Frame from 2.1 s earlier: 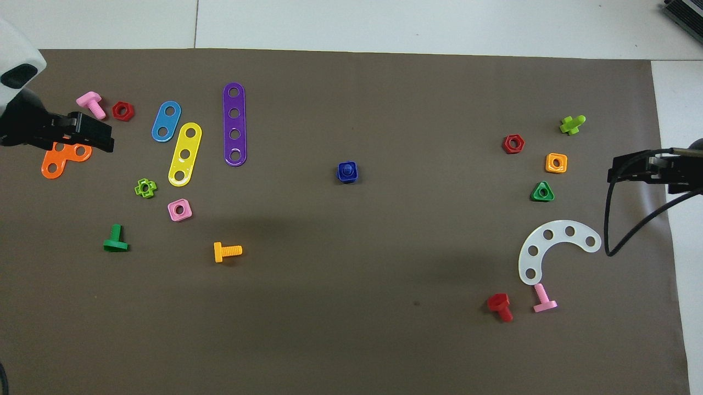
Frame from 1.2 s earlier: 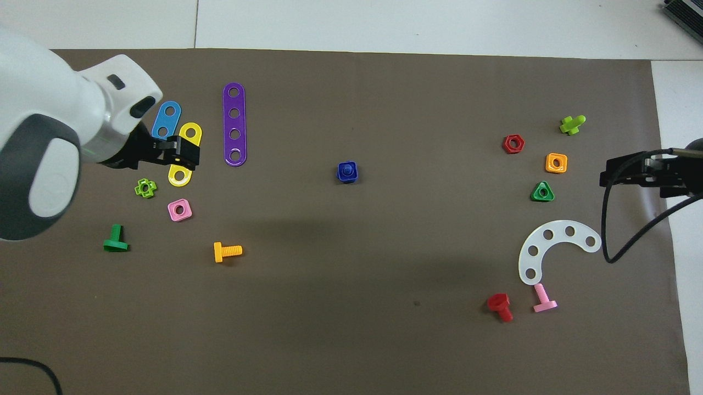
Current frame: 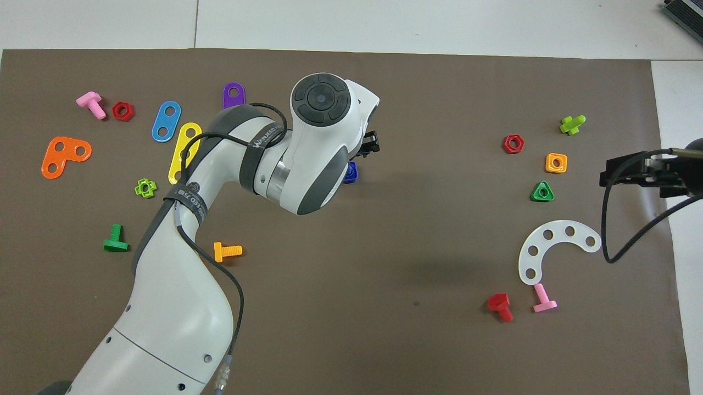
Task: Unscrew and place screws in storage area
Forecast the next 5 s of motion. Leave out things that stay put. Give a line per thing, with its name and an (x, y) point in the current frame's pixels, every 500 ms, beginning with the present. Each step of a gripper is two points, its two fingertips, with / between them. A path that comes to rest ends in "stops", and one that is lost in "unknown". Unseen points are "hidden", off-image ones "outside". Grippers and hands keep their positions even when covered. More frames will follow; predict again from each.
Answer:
blue square nut: (347, 171) hidden (347, 171) (347, 171) hidden hidden hidden hidden hidden (337, 155) (299, 142)
robot's left gripper: (362, 151)/(324, 160) (367, 158)/(334, 164) (354, 155)/(325, 160) (358, 159)/(330, 164) (356, 164)/(329, 169) (355, 167)/(330, 171) (356, 167)/(334, 171) (354, 167)/(336, 170) (354, 166)/(336, 170) (353, 160)/(334, 164) (311, 136)/(291, 140)

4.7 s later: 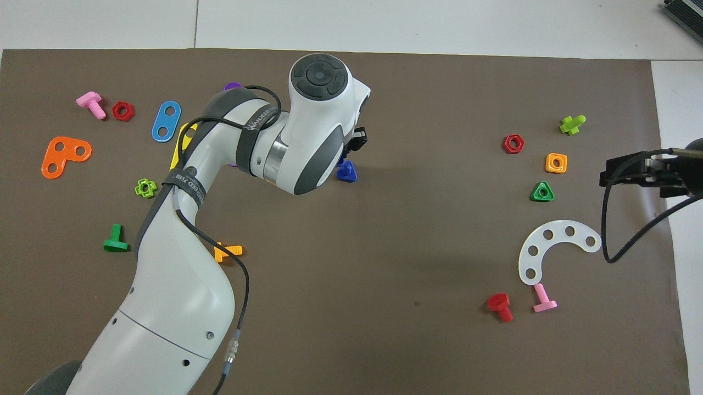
blue square nut: (337, 155) (272, 138) (248, 168) (227, 193) stops
blue triangular-head screw: (347, 172) (347, 172) (347, 172) (347, 172) (347, 172) hidden hidden hidden hidden (405, 140) (481, 164)
robot's left gripper: (340, 151)/(320, 156) (272, 129)/(251, 132) (238, 164)/(218, 163) (236, 189)/(217, 188) (228, 177)/(189, 175) (166, 159)/(121, 161) (118, 170)/(65, 173) (94, 177)/(38, 181) (104, 172)/(47, 174) (92, 163)/(29, 163) (93, 163)/(31, 163)
robot's right gripper: (662, 189)/(605, 179) (663, 189)/(605, 179) (639, 176)/(582, 169) (485, 164)/(436, 156) (396, 162)/(354, 156) (362, 154)/(324, 152) (360, 163)/(335, 163) (359, 169)/(341, 169) (353, 167)/(345, 167) (425, 126)/(416, 125) (526, 149)/(517, 149)

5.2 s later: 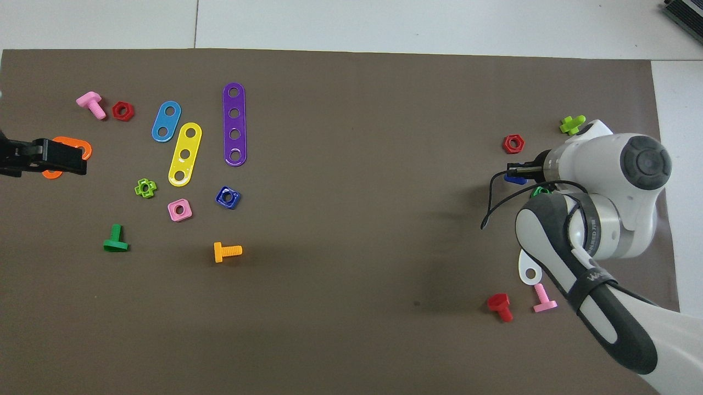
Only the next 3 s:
blue triangular-head screw: (516, 176) (520, 191) stops
robot's left gripper: (78, 166)/(16, 168) (82, 188)/(21, 191) (88, 192)/(26, 194) (83, 192)/(21, 195) (78, 190)/(16, 193) (86, 181)/(27, 182) (90, 181)/(31, 181)
robot's right gripper: (524, 170)/(516, 170) (528, 187)/(517, 187) (576, 164)/(532, 161) (674, 168)/(618, 157) outside/(649, 176) outside/(641, 180) (694, 187)/(632, 179)

